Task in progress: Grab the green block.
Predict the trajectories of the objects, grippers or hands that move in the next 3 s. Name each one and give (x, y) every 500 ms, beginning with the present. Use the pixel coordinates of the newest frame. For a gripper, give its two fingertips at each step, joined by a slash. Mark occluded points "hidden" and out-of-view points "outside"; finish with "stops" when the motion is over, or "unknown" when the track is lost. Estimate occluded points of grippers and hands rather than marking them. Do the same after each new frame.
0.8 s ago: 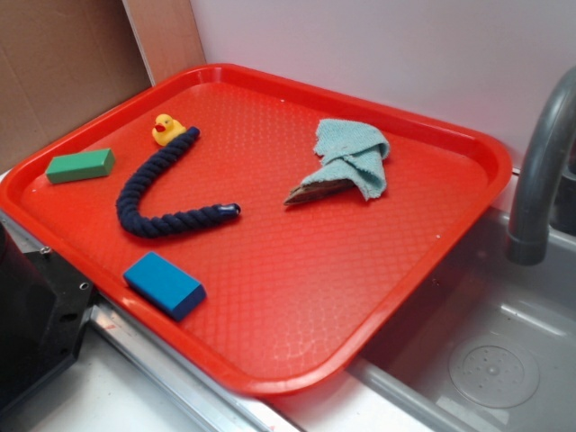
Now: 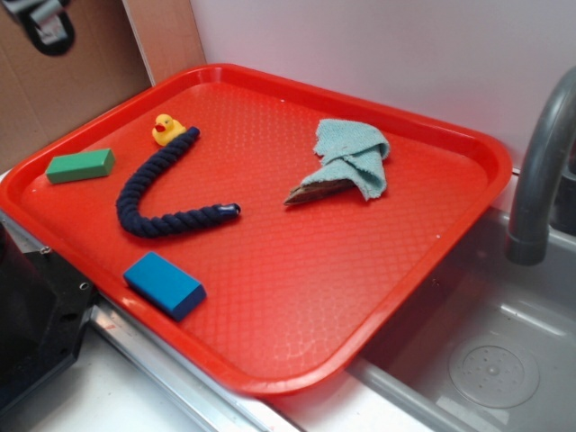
green block: (80, 166) (80, 166) (79, 167) (77, 170) (74, 174) (70, 179) (60, 190)
robot's right gripper: (55, 29)/(79, 50) (106, 87)/(94, 115) (91, 115)/(80, 155) (79, 136)/(81, 171) (76, 157)/(73, 198) (58, 180)/(56, 214) (47, 180)/(52, 204)

